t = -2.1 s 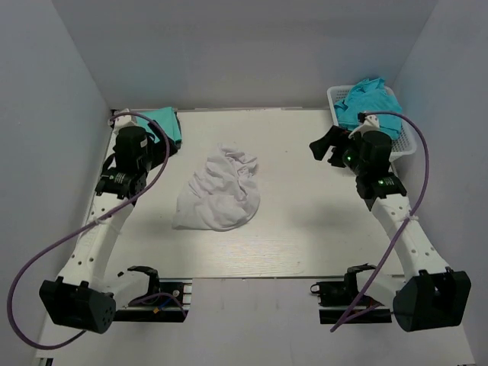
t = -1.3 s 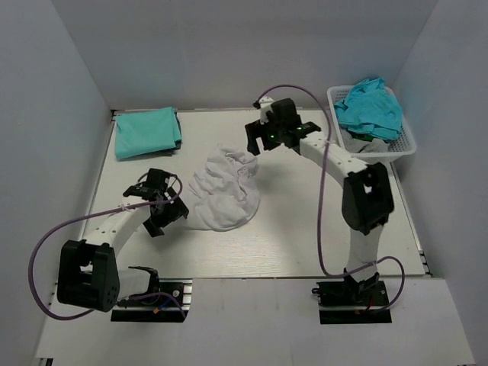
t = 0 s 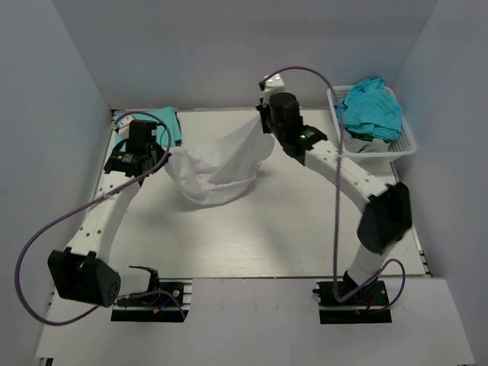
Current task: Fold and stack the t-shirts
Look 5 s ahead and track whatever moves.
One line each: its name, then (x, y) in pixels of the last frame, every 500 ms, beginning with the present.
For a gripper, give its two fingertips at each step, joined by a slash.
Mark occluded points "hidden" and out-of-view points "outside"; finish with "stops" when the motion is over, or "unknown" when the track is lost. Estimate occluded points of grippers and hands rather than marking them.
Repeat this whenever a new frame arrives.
white t-shirt: (222, 162) (225, 144) (241, 175) (245, 194) (248, 191) stops
robot's left gripper: (163, 158)/(163, 158) (114, 133)/(114, 133) (97, 139)/(97, 139) (177, 159)/(177, 159) (173, 163)/(190, 150) (160, 189)/(181, 174) (167, 214)/(186, 199) (172, 207)/(190, 192) (179, 210)/(188, 202) (185, 205)/(185, 205) (184, 202)/(184, 202)
robot's right gripper: (266, 114)/(266, 114) (342, 103)/(342, 103) (384, 113)/(384, 113) (311, 134)/(311, 134) (293, 135)/(314, 134) (300, 161)/(324, 163) (289, 194)/(309, 196) (283, 201)/(302, 203) (285, 203)/(303, 206) (283, 203)/(294, 206) (285, 204)/(298, 207)

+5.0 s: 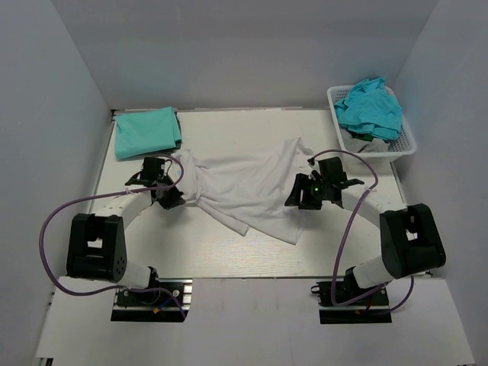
white t-shirt: (249, 191) (248, 192) (248, 191) (258, 188) (279, 195) (278, 196) (274, 195) (264, 192) (256, 171) (265, 172) (262, 207)
robot's left gripper: (184, 202)/(184, 202) (184, 201)/(184, 201) (180, 199)/(180, 199) (143, 135)/(143, 135) (189, 192)/(208, 182) (221, 209)/(241, 208) (232, 199)/(232, 199) (216, 146)/(216, 146) (174, 123)/(174, 123) (123, 114)/(123, 114) (167, 96)/(167, 96)
robot's right gripper: (285, 204)/(298, 207) (287, 207)/(295, 209) (299, 201)/(299, 201) (325, 149)/(325, 149) (322, 172)/(322, 172) (321, 182)/(321, 182) (324, 183)/(324, 183) (345, 164)/(345, 164) (381, 133)/(381, 133) (435, 136)/(435, 136) (394, 120)/(394, 120)

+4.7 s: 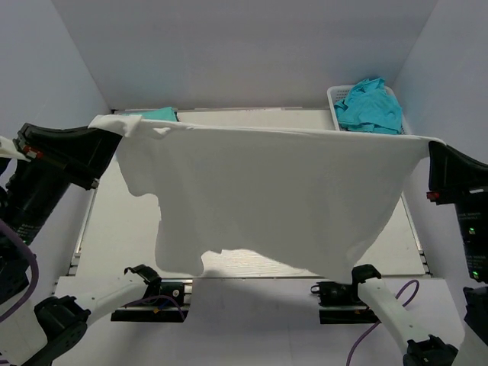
white t-shirt: (269, 194) (255, 219) (247, 199) (244, 194) (244, 200) (244, 204) (244, 204) (242, 203) (242, 194) (242, 186) (242, 186)
robot's left gripper: (125, 115)/(125, 115) (200, 125)/(200, 125) (200, 142)/(200, 142) (202, 140)/(202, 140) (197, 160)/(197, 160) (197, 202)/(209, 197) (196, 171)/(218, 162) (197, 175)/(217, 167) (194, 172)/(214, 164) (195, 160)/(215, 154) (182, 207)/(204, 197)
robot's right gripper: (435, 136)/(435, 136) (345, 138)/(345, 138) (319, 145)/(319, 145) (316, 136)/(316, 136) (322, 144)/(322, 144) (318, 171)/(334, 173) (301, 155)/(322, 158) (290, 166)/(309, 169) (290, 154)/(308, 159) (294, 144)/(314, 148) (311, 165)/(333, 174)

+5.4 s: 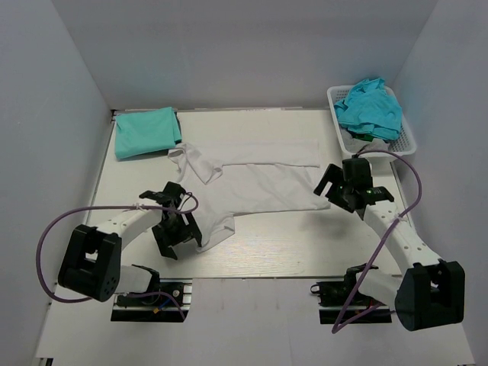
white t-shirt: (242, 186) (242, 186) (242, 186) (243, 189) (249, 195) (257, 202) (255, 193) (255, 186) (254, 181) stops
robot's left gripper: (178, 258)/(200, 246) (193, 259)/(201, 255) (202, 255)/(202, 255) (200, 254)/(200, 254) (194, 262)/(194, 262) (208, 221)/(208, 221) (210, 171)/(210, 171) (206, 152)/(206, 152) (207, 135)/(207, 135) (200, 152)/(220, 142) (210, 157)/(230, 147)
robot's right gripper: (316, 191)/(337, 202) (314, 197)/(335, 207) (316, 206)/(331, 214) (322, 206)/(324, 207) (330, 233)/(330, 233) (326, 227)/(326, 227) (325, 199)/(325, 199) (327, 180)/(327, 180) (329, 183)/(329, 183) (322, 163)/(343, 172) (300, 163)/(321, 170)

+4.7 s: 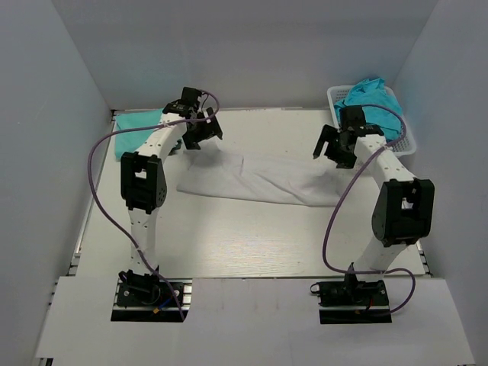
white t-shirt: (254, 178) (255, 179) (260, 185) (261, 188) (261, 188) (261, 188) (261, 188) (262, 188) (262, 189) (262, 188) (260, 183)
robot's left gripper: (202, 148)/(222, 139) (215, 168)/(234, 159) (210, 167)/(230, 157) (210, 167)/(229, 157) (210, 167)/(229, 157) (210, 167)/(229, 157) (210, 167)/(229, 157) (210, 167)/(229, 157) (210, 167)/(229, 157) (210, 167)/(229, 157) (214, 154)/(233, 144)
robot's right gripper: (315, 158)/(336, 166) (298, 174)/(318, 181) (319, 201)/(336, 212) (344, 213)/(366, 226) (319, 187)/(341, 194) (327, 196)/(344, 200) (330, 196)/(334, 198) (334, 201)/(334, 201) (340, 211)/(340, 211) (331, 188)/(349, 195) (301, 198)/(321, 204)

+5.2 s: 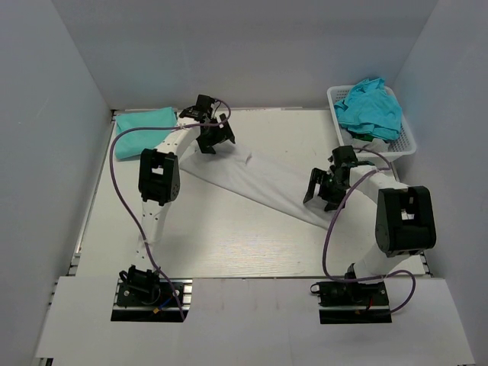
white t-shirt: (260, 181) (256, 181) (250, 181) (248, 175) (248, 175) (248, 175) (248, 175) (248, 177) (249, 178) (249, 169) (249, 162)
robot's left gripper: (215, 153)/(233, 143) (232, 136)/(247, 125) (249, 128)/(261, 116) (245, 123)/(256, 110) (230, 109)/(248, 98) (207, 236)/(228, 227) (224, 245)/(234, 242) (231, 238)/(231, 238) (226, 253)/(226, 253) (236, 209)/(236, 209) (231, 164)/(231, 164)
robot's right gripper: (305, 202)/(325, 209) (279, 220)/(299, 221) (228, 245)/(241, 233) (233, 238)/(244, 223) (255, 227)/(273, 218) (270, 236)/(291, 234) (270, 237)/(282, 236) (273, 238)/(273, 238) (274, 247)/(274, 247) (269, 205)/(269, 205) (270, 170)/(270, 170)

